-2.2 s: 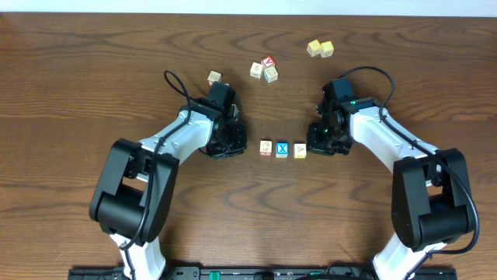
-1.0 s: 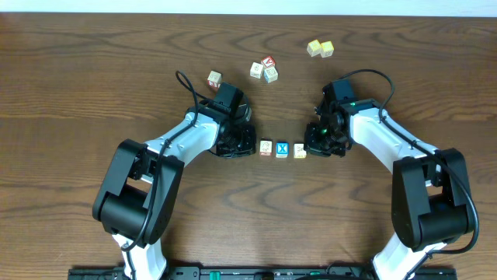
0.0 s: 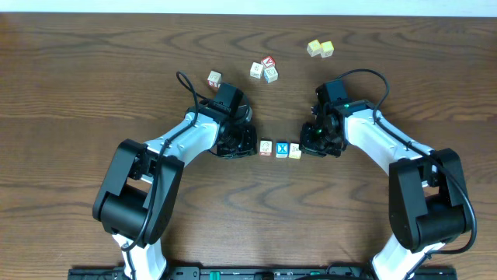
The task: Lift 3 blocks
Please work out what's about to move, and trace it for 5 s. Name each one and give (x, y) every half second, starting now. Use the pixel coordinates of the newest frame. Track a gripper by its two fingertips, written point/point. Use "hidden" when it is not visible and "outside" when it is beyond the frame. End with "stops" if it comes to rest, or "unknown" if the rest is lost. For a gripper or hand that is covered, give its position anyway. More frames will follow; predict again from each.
robot's left gripper: (255, 152)/(256, 151) (255, 152)/(256, 151) (259, 154)/(260, 154) (259, 154)/(260, 154) (253, 151)/(254, 151) (257, 143)/(258, 143) (262, 139)/(263, 139) (262, 139)/(263, 139) (258, 133)/(258, 133) (262, 126)/(263, 126) (267, 134)/(268, 134)

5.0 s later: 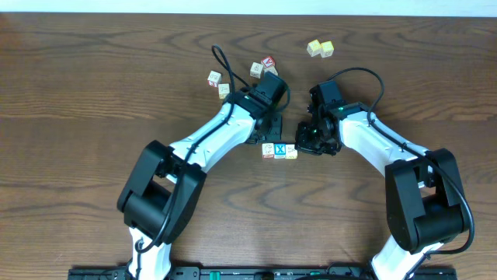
robot's left gripper: (267, 133)/(268, 134) (272, 137)/(273, 137) (273, 137)/(274, 137) (273, 139)/(274, 139) (272, 140)/(273, 140) (272, 139)/(273, 140) (256, 127)/(257, 127) (241, 147)/(242, 146) (254, 149)/(255, 149) (258, 148)/(259, 148) (260, 146)/(261, 146)

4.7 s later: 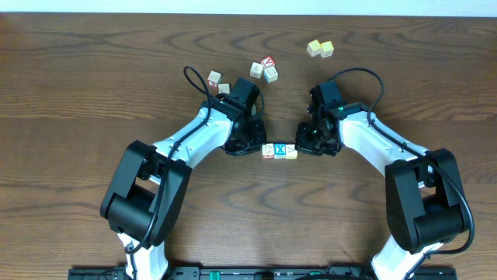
robot's left gripper: (259, 148)/(260, 147) (260, 146)/(261, 146) (260, 145)/(261, 145) (247, 140)/(248, 140) (214, 139)/(215, 138) (196, 131)/(197, 131) (222, 144)/(223, 144) (241, 151)/(242, 151) (249, 154)/(250, 154) (252, 154)/(253, 154) (255, 152)/(256, 152)
robot's right gripper: (301, 149)/(301, 149) (301, 149)/(301, 149) (300, 149)/(300, 149) (298, 149)/(298, 149) (315, 156)/(315, 156) (327, 151)/(327, 151) (311, 153)/(311, 153) (298, 154)/(298, 154) (298, 153)/(298, 153) (305, 153)/(305, 153) (300, 153)/(300, 153)

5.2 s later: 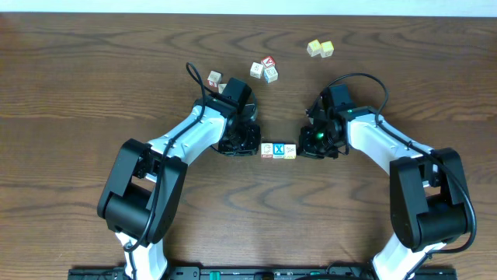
white block with red side: (266, 151) (266, 151) (266, 150) (265, 148) (264, 148) (264, 148) (263, 147) (261, 148) (260, 147) (259, 141) (259, 138)
blue X block: (278, 151) (277, 151) (277, 150) (276, 149) (275, 149) (275, 149) (274, 147) (273, 148) (272, 147) (272, 142) (270, 137)
white block with yellow side: (290, 152) (289, 152) (289, 151) (288, 150) (287, 149) (287, 149) (286, 148) (284, 148) (284, 148) (284, 142) (284, 135)
robot's left gripper: (255, 152)/(256, 152) (256, 153)/(257, 153) (259, 153)/(260, 153) (257, 151)/(258, 151) (253, 146)/(254, 146) (256, 145)/(257, 145) (255, 145)/(256, 145) (254, 147)/(255, 147) (254, 145)/(255, 145) (253, 140)/(254, 140) (252, 138)/(253, 138)
robot's right gripper: (298, 152)/(298, 152) (296, 152)/(296, 152) (296, 152)/(296, 152) (294, 150)/(294, 150) (294, 151)/(294, 151) (293, 149)/(293, 149) (292, 147)/(292, 147) (290, 148)/(290, 148) (289, 148)/(289, 148) (289, 142)/(289, 142) (290, 134)/(290, 134)

